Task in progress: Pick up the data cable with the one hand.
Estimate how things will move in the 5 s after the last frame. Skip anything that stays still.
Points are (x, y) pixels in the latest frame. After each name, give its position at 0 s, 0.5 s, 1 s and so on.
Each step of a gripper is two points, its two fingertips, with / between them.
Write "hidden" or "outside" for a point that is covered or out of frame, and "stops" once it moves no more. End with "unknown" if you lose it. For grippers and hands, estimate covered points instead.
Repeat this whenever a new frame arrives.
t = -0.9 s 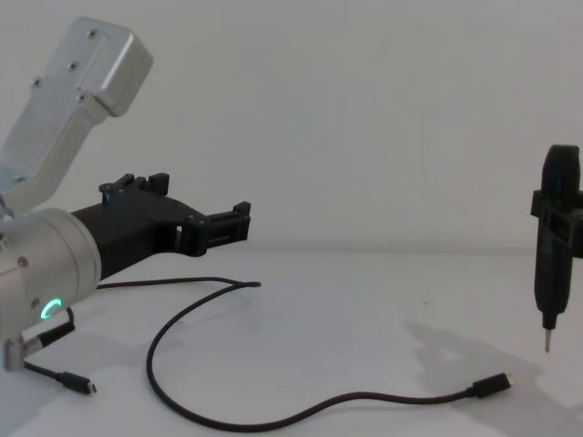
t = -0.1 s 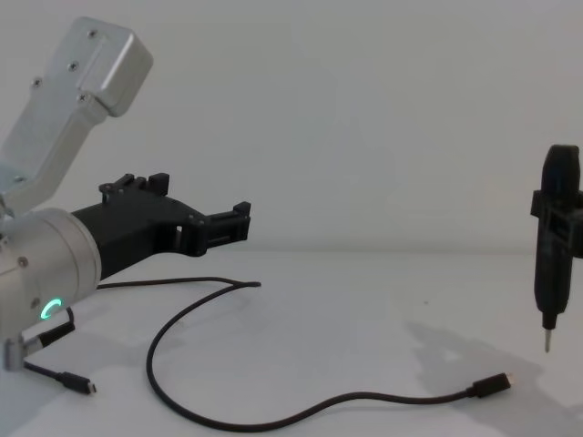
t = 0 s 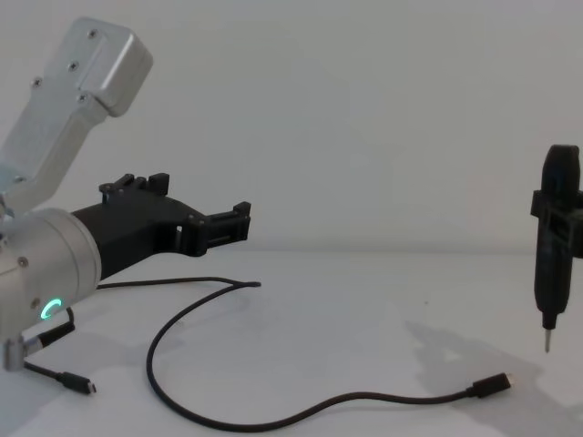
left gripper: (162, 180)/(244, 209) (191, 182)/(271, 213) (237, 197)/(310, 235) (276, 236)/(335, 283) (315, 274)/(360, 332) (324, 295)/(364, 355) (333, 316)/(372, 378) (337, 330)/(375, 391) (340, 343)/(379, 404) (343, 353)/(379, 410) (349, 365)/(369, 400)

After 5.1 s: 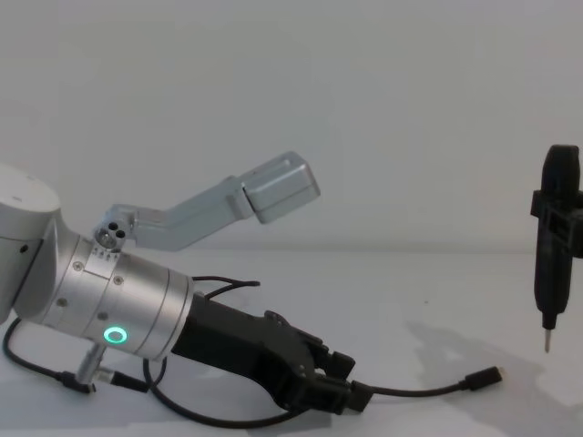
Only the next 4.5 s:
black data cable: (231, 359) (224, 352) (223, 351) (228, 330) (232, 312) (233, 307) (234, 302) stops
black test pen screwdriver: (556, 239) (556, 239) (556, 239) (559, 191) (560, 150) (555, 129) (550, 107) (543, 98) (535, 106) (531, 114)
left gripper: (350, 368)/(367, 398) (353, 375)/(355, 384) (353, 374)/(354, 383) (364, 324)/(367, 333) (374, 282)/(378, 291) (376, 274)/(379, 282) (378, 265)/(381, 274) (379, 260)/(383, 269) stops
right gripper: (537, 203)/(556, 213) (537, 203)/(556, 213) (537, 203)/(556, 213) (542, 158)/(559, 169) (544, 118)/(561, 128) (539, 95)/(555, 106) (533, 73)/(550, 84) (526, 63)/(542, 74) (517, 71)/(534, 82) (513, 79)/(530, 90)

